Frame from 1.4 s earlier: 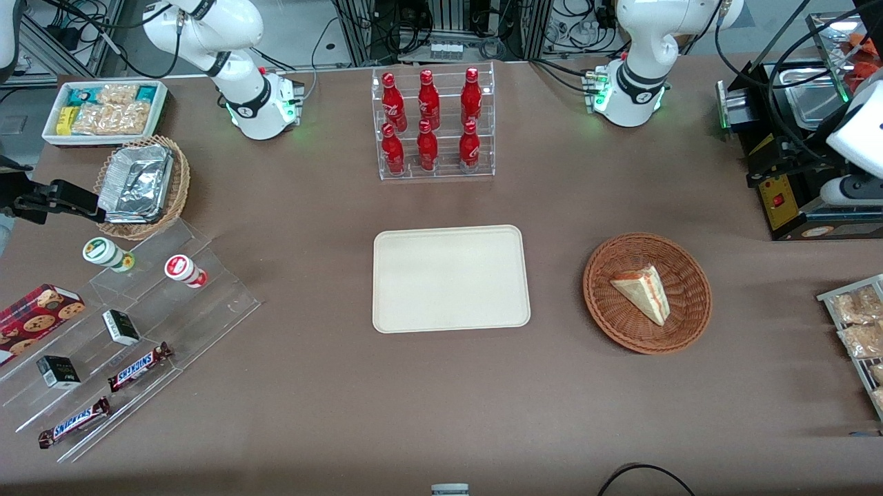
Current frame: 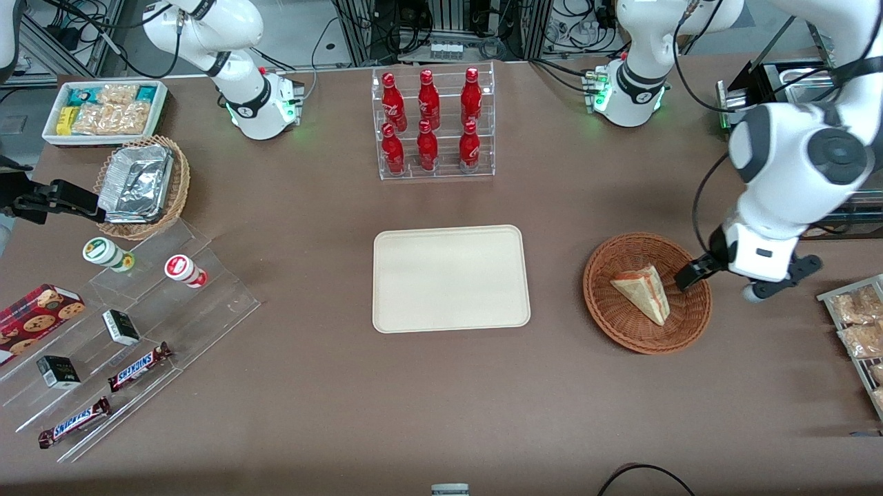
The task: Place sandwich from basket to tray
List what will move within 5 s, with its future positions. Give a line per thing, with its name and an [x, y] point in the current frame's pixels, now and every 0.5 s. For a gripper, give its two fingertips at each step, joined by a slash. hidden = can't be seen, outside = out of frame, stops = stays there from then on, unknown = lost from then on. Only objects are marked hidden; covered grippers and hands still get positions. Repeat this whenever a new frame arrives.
triangular sandwich: [643, 293] [644, 295] [645, 296] [646, 298] [585, 291] [524, 284] [470, 278] [458, 277] [446, 276] stops
right gripper: [728, 281]/[752, 288] [705, 284]/[728, 291] [682, 287]/[704, 293] [660, 289]/[680, 296] [590, 285]/[611, 288] [520, 280]/[541, 281] [459, 276]/[480, 274] [447, 276]/[469, 275] [435, 277]/[457, 277] [471, 256]/[496, 255] [615, 225]/[645, 225]

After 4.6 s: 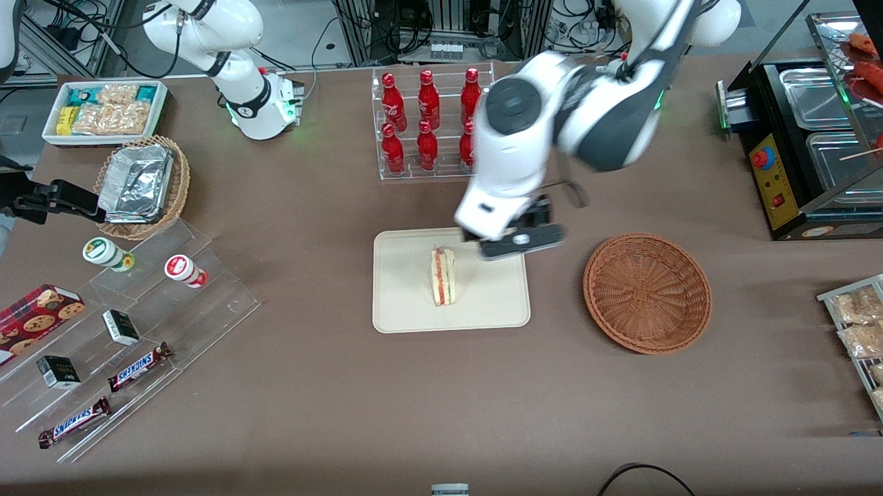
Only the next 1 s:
right gripper: [487, 248]/[513, 247] [660, 218]/[690, 218] [803, 197]/[831, 197]

